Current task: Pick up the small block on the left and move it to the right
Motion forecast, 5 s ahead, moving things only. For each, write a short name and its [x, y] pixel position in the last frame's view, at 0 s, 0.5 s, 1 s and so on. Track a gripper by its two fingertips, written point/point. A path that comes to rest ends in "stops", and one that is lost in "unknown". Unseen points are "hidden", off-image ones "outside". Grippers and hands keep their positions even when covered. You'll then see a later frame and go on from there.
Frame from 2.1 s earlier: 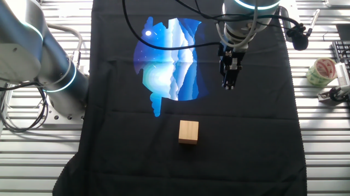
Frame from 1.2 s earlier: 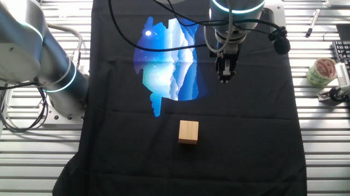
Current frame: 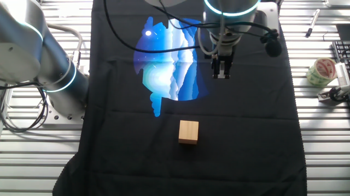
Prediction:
gripper: [219, 74]/[219, 74] [216, 76]/[216, 76] [213, 79]/[213, 79] [208, 82]/[208, 82] [204, 87]/[204, 87] [201, 92]/[201, 92] [200, 96]/[200, 96] [200, 97]/[200, 97] [198, 102]/[198, 102] [199, 105]/[199, 105] [199, 105]/[199, 105]

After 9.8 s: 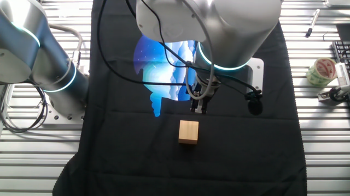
gripper: [196, 105]/[196, 105] [196, 105]/[196, 105] [196, 105]/[196, 105] [196, 105]/[196, 105] [196, 106]/[196, 106] [194, 111]/[194, 111] [193, 117]/[193, 117] [191, 118]/[191, 118] [191, 117]/[191, 120] [190, 114]/[190, 126] [188, 113]/[188, 135]

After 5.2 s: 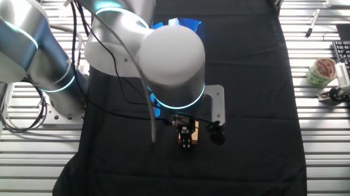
gripper: [188, 112]/[188, 137] [188, 113]/[188, 139] [187, 115]/[187, 139] [187, 118]/[188, 142] [186, 118]/[187, 142] [188, 120]/[189, 144] [188, 119]/[189, 143] [188, 124]/[189, 145] [189, 125]/[190, 143] [189, 123]/[190, 145] [190, 122]/[191, 146]

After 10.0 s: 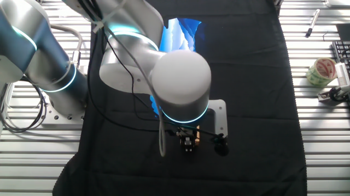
small wooden block: [190, 134] [190, 134] [190, 134] [190, 134] [190, 134] [190, 134] [190, 133] [191, 133] [191, 133] [192, 130] [193, 127]
gripper: [189, 126]/[190, 143] [189, 127]/[189, 144] [190, 126]/[189, 143] [190, 126]/[189, 143] [189, 127]/[189, 144] [190, 126]/[190, 143] [190, 126]/[190, 143] [190, 125]/[190, 143] [190, 124]/[190, 141] [191, 123]/[191, 141] [194, 117]/[193, 134]

